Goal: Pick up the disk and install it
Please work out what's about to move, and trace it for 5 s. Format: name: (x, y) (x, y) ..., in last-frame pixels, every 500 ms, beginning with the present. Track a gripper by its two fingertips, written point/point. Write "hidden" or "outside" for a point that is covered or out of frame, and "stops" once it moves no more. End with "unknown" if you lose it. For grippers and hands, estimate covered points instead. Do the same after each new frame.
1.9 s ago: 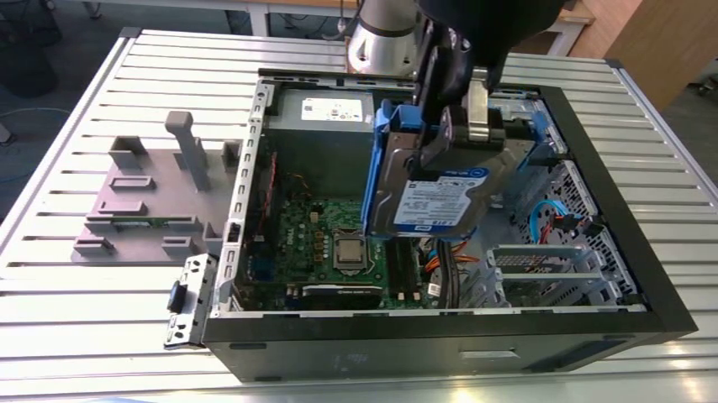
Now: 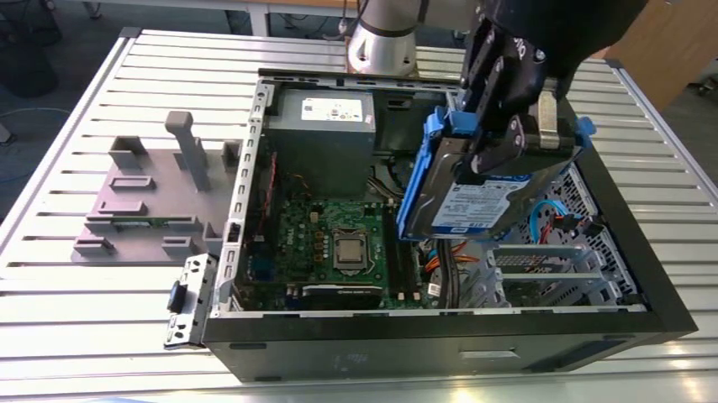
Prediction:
hard drive in blue caddy: (489, 182) (500, 183) (511, 184) (521, 185) (530, 185) (536, 185) (542, 185) (547, 185) (550, 187) (553, 190) (556, 193)
gripper: (463, 151)/(468, 178) (474, 153)/(479, 179) (484, 154)/(490, 180) (495, 155)/(501, 181) (504, 156)/(510, 181) (509, 155)/(516, 181) (515, 155)/(522, 181) (521, 155)/(528, 181) (526, 156)/(534, 182) (529, 158)/(537, 184) (531, 163)/(539, 189)

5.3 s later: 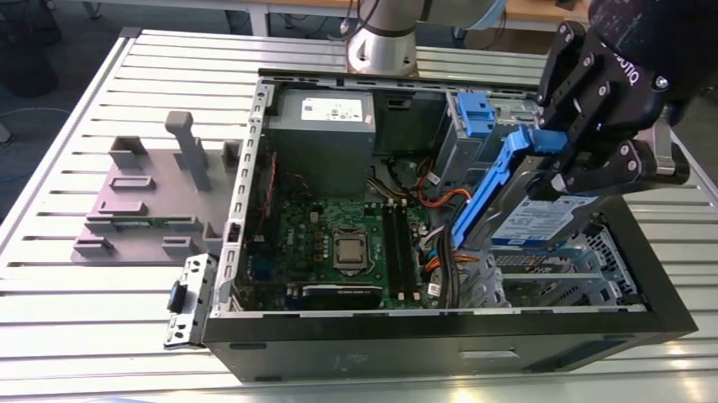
hard drive in blue caddy: (558, 195) (560, 196) (563, 197) (566, 198) (568, 199) (572, 203) (576, 207) (584, 209) (597, 209) (609, 209) (614, 211)
gripper: (532, 165)/(540, 192) (534, 170)/(543, 197) (536, 174)/(545, 202) (539, 173)/(548, 201) (543, 168)/(552, 196) (546, 173)/(555, 202) (549, 178)/(559, 207) (560, 179)/(570, 208) (574, 178)/(584, 208) (586, 179)/(597, 208) (594, 180)/(606, 209)

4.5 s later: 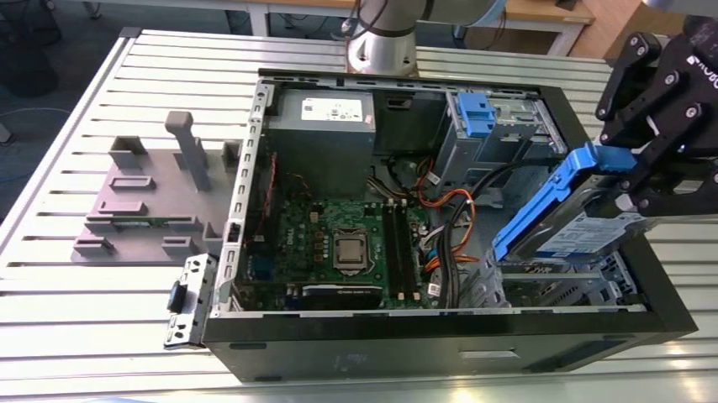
hard drive in blue caddy: (609, 209) (614, 211) (616, 213) (614, 215) (612, 217) (610, 219) (608, 221) (606, 223) (604, 224) stops
gripper: (586, 179)/(597, 208) (594, 180)/(606, 209) (594, 184)/(605, 213) (593, 187)/(604, 216) (590, 188)/(601, 217) (588, 191)/(599, 220) (587, 194)/(597, 223) (585, 196)/(595, 226) (582, 199)/(592, 228) (580, 202)/(589, 231) (577, 205)/(586, 234)

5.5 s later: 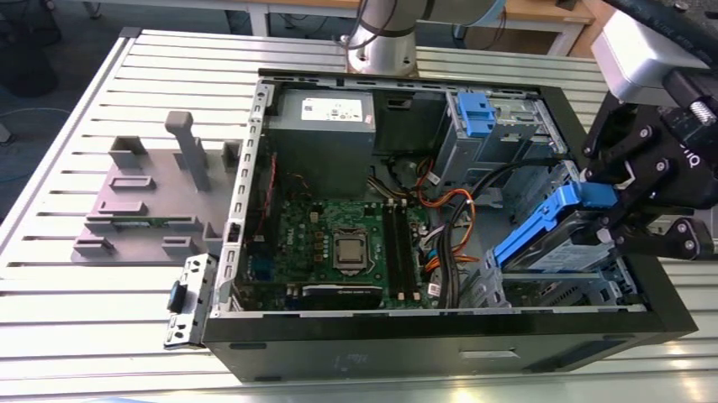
hard drive in blue caddy: (599, 231) (598, 232) (596, 234) (595, 235) (591, 237) (584, 242) (559, 257) (530, 275) (524, 279) stops

